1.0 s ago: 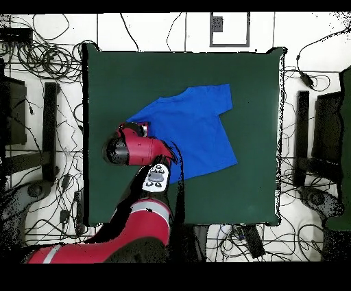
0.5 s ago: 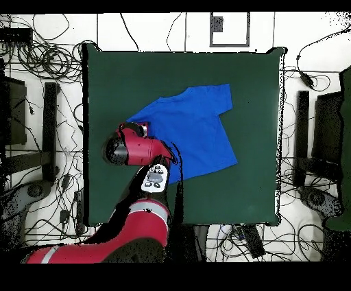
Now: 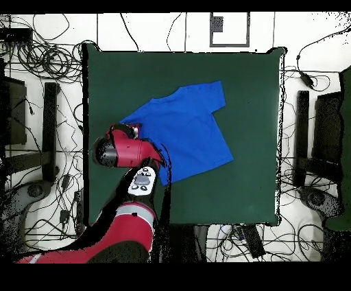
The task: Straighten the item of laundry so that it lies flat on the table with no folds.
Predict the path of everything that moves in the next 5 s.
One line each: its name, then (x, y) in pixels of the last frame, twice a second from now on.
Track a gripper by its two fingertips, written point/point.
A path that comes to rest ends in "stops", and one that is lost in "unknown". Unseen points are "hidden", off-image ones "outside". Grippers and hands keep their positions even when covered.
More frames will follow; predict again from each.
gripper: (128, 123)/(138, 123) (126, 123)/(136, 123) (128, 123)/(138, 123) (132, 121)/(142, 121) (132, 118)/(142, 119) (129, 115)/(140, 116) (129, 113)/(140, 114) (140, 111)/(151, 113) (159, 111)/(171, 112) (193, 113)/(205, 115) (230, 118)/(243, 122)

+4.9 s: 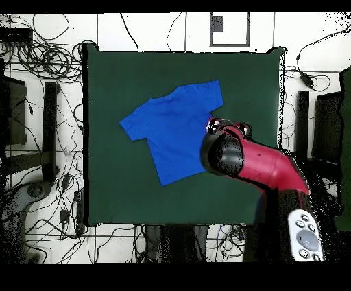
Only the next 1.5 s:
gripper: (224, 118)/(236, 121) (249, 116)/(262, 120) (243, 112)/(256, 115) (234, 102)/(247, 105)

